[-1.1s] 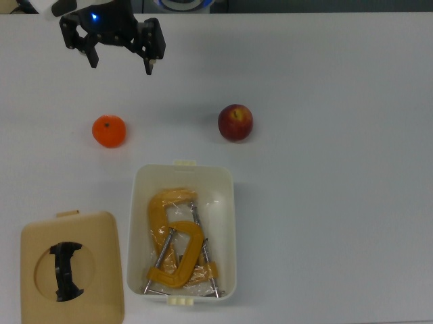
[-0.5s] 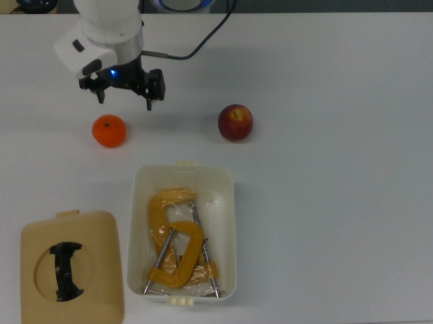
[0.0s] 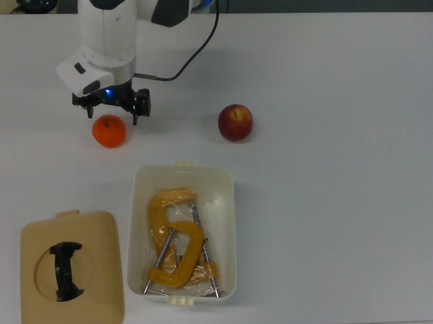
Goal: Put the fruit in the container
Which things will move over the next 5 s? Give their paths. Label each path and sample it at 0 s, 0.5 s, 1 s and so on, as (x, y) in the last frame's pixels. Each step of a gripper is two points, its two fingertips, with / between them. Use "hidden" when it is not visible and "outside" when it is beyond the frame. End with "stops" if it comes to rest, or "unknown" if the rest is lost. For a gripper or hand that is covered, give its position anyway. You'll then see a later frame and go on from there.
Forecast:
orange: (109, 131) (108, 131) (101, 130) (113, 134) (168, 181) (159, 214) stops
red apple: (235, 122) (235, 122) (235, 122) (235, 122) (235, 122) (235, 122) (235, 122) (235, 122) (234, 123) (228, 125) (204, 140)
gripper: (94, 116)/(135, 123) (87, 128)/(126, 134) (87, 129)/(120, 134) (97, 129)/(133, 139) (155, 175)/(188, 188) (148, 173)/(191, 190) (195, 133)/(238, 143) (224, 119)/(262, 124) (217, 117)/(253, 121) (216, 120)/(250, 125) (180, 120)/(222, 131)

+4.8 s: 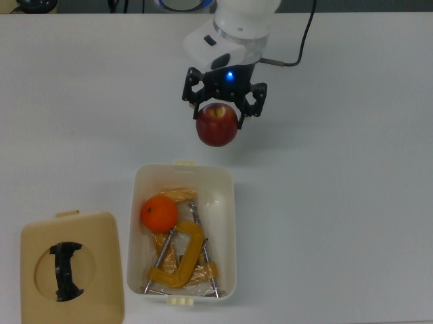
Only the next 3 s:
red apple: (216, 125) (187, 159) (205, 199) (209, 207) stops
gripper: (199, 117)/(239, 126) (171, 149)/(212, 163) (170, 171)/(212, 190) (167, 145)/(211, 158) (135, 93)/(183, 99) (110, 77)/(159, 82) (108, 76)/(157, 82)

